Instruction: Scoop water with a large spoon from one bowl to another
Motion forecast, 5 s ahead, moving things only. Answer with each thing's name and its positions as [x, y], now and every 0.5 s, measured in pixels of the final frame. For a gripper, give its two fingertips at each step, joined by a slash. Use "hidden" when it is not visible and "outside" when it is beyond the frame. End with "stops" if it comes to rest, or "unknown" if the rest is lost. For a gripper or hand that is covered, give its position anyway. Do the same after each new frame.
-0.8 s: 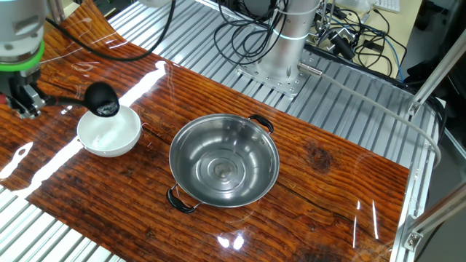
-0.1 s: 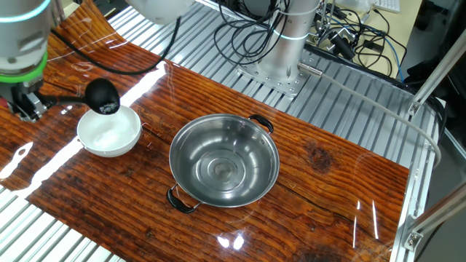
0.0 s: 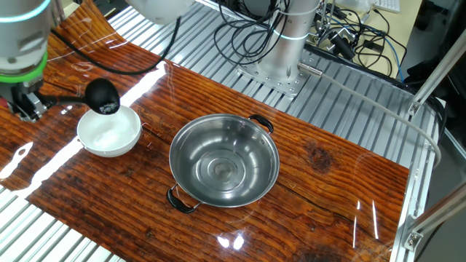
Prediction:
black ladle: [70, 99] [72, 99] [74, 98] [75, 97] [76, 98] [77, 96] [77, 95] [80, 97] [100, 103] [123, 110] [148, 113]
gripper: [22, 113]/[14, 106] [26, 113]/[18, 105] [24, 115]/[16, 107] [27, 114]/[19, 106] [28, 114]/[20, 106] [28, 115]/[20, 107] [30, 114]/[22, 106] [31, 114]/[23, 106] [42, 118]/[35, 110] [66, 121]/[60, 113] [101, 118]/[97, 109]

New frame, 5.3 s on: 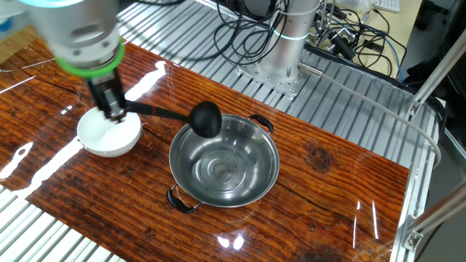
black ladle: [168, 114] [176, 115] [183, 117] [186, 116] [188, 116] [190, 116] [193, 116] [195, 115] [197, 121] [208, 153] [210, 154]
gripper: [115, 116]/[111, 108] [122, 114]/[119, 106] [135, 108]/[132, 101] [143, 103]/[140, 96] [146, 102]/[143, 96] [148, 101]/[145, 95] [152, 98]/[150, 91] [154, 97]/[151, 90] [154, 96]/[152, 90] [155, 99]/[150, 86] [154, 100]/[149, 87]

